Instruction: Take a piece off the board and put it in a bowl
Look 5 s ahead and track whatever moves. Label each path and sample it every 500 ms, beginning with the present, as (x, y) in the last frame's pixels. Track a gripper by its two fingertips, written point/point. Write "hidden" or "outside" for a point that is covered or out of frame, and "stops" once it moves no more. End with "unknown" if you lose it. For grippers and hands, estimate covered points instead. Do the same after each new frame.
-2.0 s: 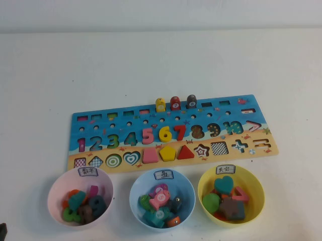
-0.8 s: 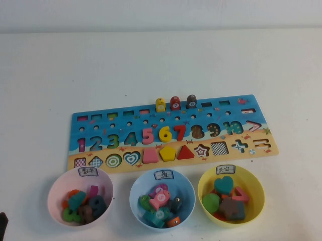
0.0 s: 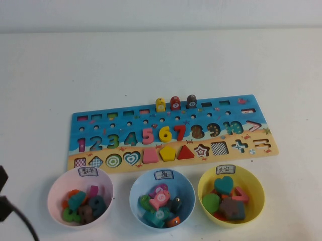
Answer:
robot's left gripper: (1, 175)/(1, 175) (52, 127)/(52, 127) (108, 112)/(108, 112) (145, 113)/(145, 113) (142, 120)/(141, 135) (146, 122)/(145, 137) (146, 124)/(146, 139) (147, 127)/(146, 142) (148, 128)/(148, 143) stops

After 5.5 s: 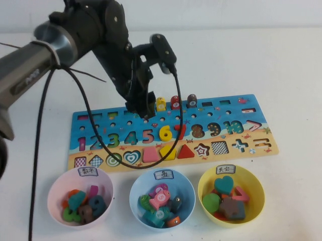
robot's left gripper: (144, 103)/(149, 114) (105, 126)/(118, 136) (83, 190)/(98, 197) (77, 195)/(93, 201) (80, 194)/(96, 199) (76, 177)/(92, 183) (55, 176)/(56, 176) (44, 181)/(44, 181) outside outside outside

